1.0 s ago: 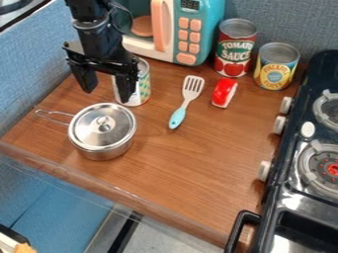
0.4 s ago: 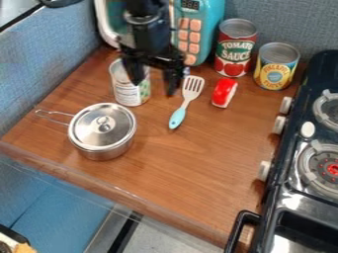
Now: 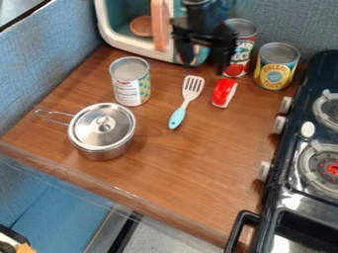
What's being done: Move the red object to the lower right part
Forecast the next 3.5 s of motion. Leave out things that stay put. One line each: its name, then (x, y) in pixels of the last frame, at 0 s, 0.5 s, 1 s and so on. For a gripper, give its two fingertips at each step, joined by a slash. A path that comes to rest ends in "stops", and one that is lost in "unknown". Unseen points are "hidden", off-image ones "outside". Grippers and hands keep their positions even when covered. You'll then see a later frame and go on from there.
red and white toy sushi: (224, 92) (224, 92) (224, 92) (225, 92) (232, 85) (219, 132) (197, 175) (191, 186)
black robot gripper: (187, 65)/(220, 73) (208, 70)/(241, 77) (202, 95)/(233, 104) (212, 99)/(236, 105) (218, 90)/(241, 98) (205, 136)/(230, 149) (182, 178)/(206, 193) (176, 189)/(200, 204)

